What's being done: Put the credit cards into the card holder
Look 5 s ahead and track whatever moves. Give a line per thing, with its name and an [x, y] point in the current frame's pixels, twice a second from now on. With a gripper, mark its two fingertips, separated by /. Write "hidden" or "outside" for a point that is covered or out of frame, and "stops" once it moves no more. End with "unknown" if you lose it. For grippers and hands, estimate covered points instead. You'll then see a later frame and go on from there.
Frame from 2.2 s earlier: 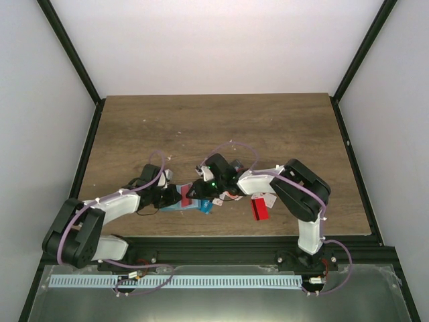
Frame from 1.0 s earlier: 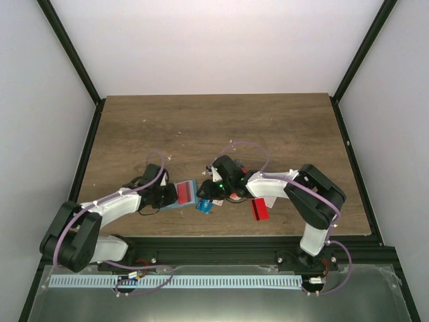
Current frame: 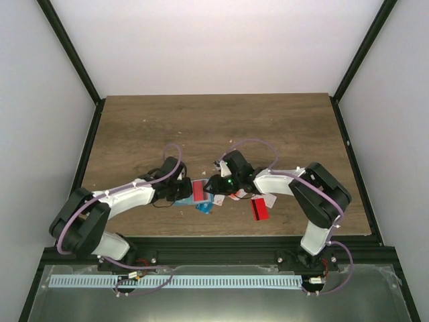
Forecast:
red card with black stripe: [259, 209] [259, 209] [259, 209] [259, 209] [259, 209] [259, 209] [259, 209] [257, 210] [249, 214] [241, 218] [245, 220]
robot's left gripper: [191, 191]/[192, 191] [193, 193]/[194, 193] [195, 192]/[195, 192] [195, 192]/[196, 192] [190, 191]/[190, 191] [177, 192]/[178, 192] [177, 191]/[179, 191] [206, 193]/[209, 193] [224, 196]/[228, 196] [218, 200]/[221, 201] [211, 205]/[214, 205]
robot's right gripper: [204, 189]/[210, 189] [204, 190]/[210, 191] [202, 189]/[208, 190] [197, 187]/[203, 187] [188, 186]/[194, 186] [174, 191]/[179, 191] [174, 189]/[181, 189] [228, 177]/[242, 179] [252, 199]/[271, 203] [226, 210]/[242, 208] [217, 227]/[231, 225]

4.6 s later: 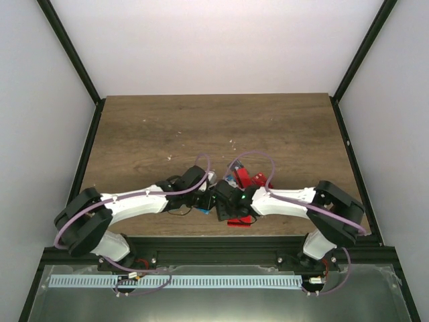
red card with black stripe: [239, 219] [246, 220] [254, 221] [260, 221] [260, 235] [260, 238] [259, 238] [250, 237] [244, 228] [234, 199] [216, 161]
robot's left gripper: [214, 201]/[218, 202] [213, 204]/[216, 205] [215, 205]/[219, 206] [217, 205]/[220, 206] [219, 206]/[223, 207] [236, 215]/[239, 216] [243, 223]/[245, 225] [243, 225]/[245, 227] [241, 219]/[243, 220] [206, 175]/[212, 176] [199, 168]/[207, 167]
robot's right gripper: [220, 215]/[234, 213] [224, 223]/[238, 223] [239, 207]/[252, 209] [249, 211]/[260, 213] [253, 227]/[266, 230] [257, 231]/[273, 235] [256, 234]/[275, 242] [251, 234]/[260, 239] [252, 232]/[252, 232] [239, 200]/[239, 201] [222, 160]/[222, 160]

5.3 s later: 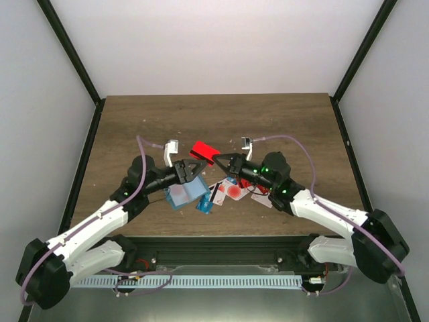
red card with black stripe: [204, 152] [200, 153] [204, 162] [208, 171] [202, 175] [196, 180] [194, 183] [192, 186] stops
robot's left gripper: [201, 163]/[207, 163] [203, 158]/[203, 158] [206, 169]/[206, 169] [209, 177]/[209, 177] [190, 176]/[197, 176] [175, 186]/[178, 186] [174, 194]/[175, 194] [174, 197]/[174, 197] [172, 197]/[175, 196] [166, 196]/[168, 195] [165, 199]/[166, 198]
robot's right gripper: [214, 157]/[214, 157] [210, 159]/[211, 160] [213, 163]/[216, 161] [211, 171]/[212, 171] [207, 175]/[208, 175] [192, 179]/[192, 179] [193, 184]/[193, 184] [192, 186]/[193, 186] stops

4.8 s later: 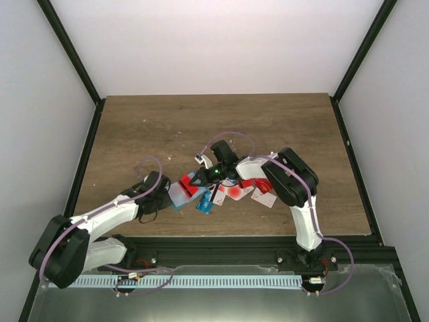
blue card holder: [187, 191] [190, 188] [194, 190] [194, 190] [193, 190] [193, 192] [197, 193] [203, 191] stops
red card with black stripe: [188, 185] [189, 186] [192, 188] [192, 188] [191, 189] [191, 191] [195, 191] [203, 189] [203, 188] [202, 188] [199, 190]
robot's left gripper: [163, 200]/[163, 200] [168, 196]/[168, 196] [171, 191]/[172, 191] [172, 190]/[172, 190] [171, 190]/[172, 190] [167, 193]/[169, 192] [165, 199]/[168, 198] [165, 200]/[168, 199] [170, 197]/[171, 196] [176, 198]/[177, 198] [179, 199]/[180, 198]
robot's right gripper: [190, 185]/[190, 185] [190, 186]/[190, 186] [193, 189]/[193, 189] [192, 189]/[192, 189] [191, 189]/[191, 189] [185, 194]/[188, 196] [183, 190]/[196, 192] [186, 189]/[206, 188] [195, 186]/[209, 184] [201, 186]/[210, 185] [197, 190]/[206, 189]

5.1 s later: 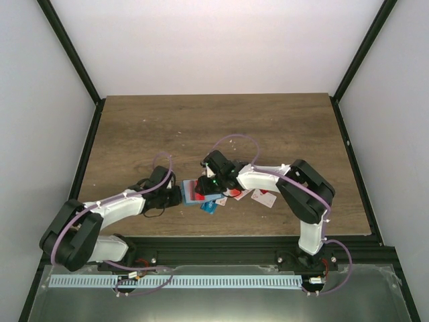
white floral card: [264, 198] [264, 198] [264, 198] [264, 198] [264, 198] [264, 198] [264, 198] [264, 198] [257, 200] [245, 216] [242, 230]
robot's left gripper: [180, 198]/[181, 198] [183, 196]/[184, 196] [180, 196]/[180, 195] [181, 187]/[182, 187] [184, 185]/[184, 185] [174, 187]/[179, 186] [177, 185]/[182, 185] [178, 191]/[184, 191] [178, 195]/[184, 195] [181, 195]/[187, 194] [186, 196]/[191, 196]
robot's right gripper: [196, 190]/[204, 190] [189, 189]/[197, 188] [196, 188]/[205, 188] [195, 188]/[205, 188] [192, 187]/[202, 187] [197, 180]/[210, 179] [247, 177]/[263, 181] [254, 182]/[269, 187] [244, 192]/[260, 195] [228, 208]/[244, 208] [225, 229]/[243, 229]

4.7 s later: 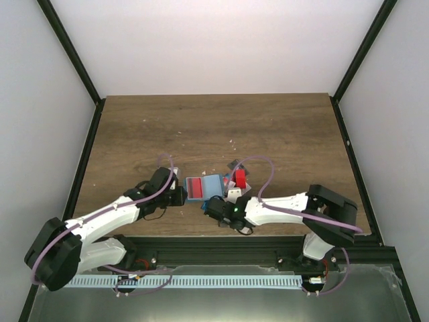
red VIP card: hidden hidden [237, 226] [237, 225] [234, 218] [232, 210] stops
white floral card: [240, 224] [244, 235] [246, 241] [243, 240] [240, 231] [252, 205] [253, 172] [238, 153] [232, 148] [229, 148] [219, 150]
robot's left gripper: [182, 194]/[187, 194] [197, 200]/[202, 200] [221, 215]/[225, 218] [225, 221]/[228, 224] [225, 219]/[228, 221] [219, 195]/[223, 197] [201, 169]/[206, 171] [203, 165]/[208, 166] [215, 158]/[219, 159] [222, 155]/[225, 156] [226, 154]/[227, 154]
robot's right gripper: [224, 218]/[241, 217] [237, 235]/[255, 237] [246, 240]/[264, 245] [245, 239]/[256, 243] [245, 234]/[246, 235] [255, 206]/[255, 206] [256, 168]/[256, 168] [242, 159]/[242, 159] [238, 155]/[238, 155] [235, 155]/[235, 155] [233, 156]/[233, 156]

